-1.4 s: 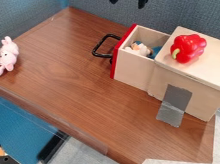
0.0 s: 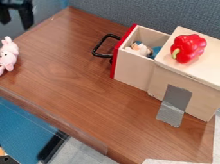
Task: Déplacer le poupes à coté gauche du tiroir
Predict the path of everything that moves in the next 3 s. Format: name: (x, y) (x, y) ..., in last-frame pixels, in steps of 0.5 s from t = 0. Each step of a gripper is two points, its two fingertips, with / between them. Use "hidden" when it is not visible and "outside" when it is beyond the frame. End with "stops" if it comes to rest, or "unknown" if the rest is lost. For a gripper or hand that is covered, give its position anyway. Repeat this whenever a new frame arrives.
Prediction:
pink plush bunny: (8, 55) (8, 55) (4, 56) (15, 58) (48, 61) (82, 98) (96, 111)
black robot gripper: (5, 24)/(26, 29) (1, 43)/(20, 50) (0, 59)/(15, 64) (12, 56)/(26, 61) (43, 54)/(59, 62) (78, 93)/(93, 98) (91, 108)/(108, 114)

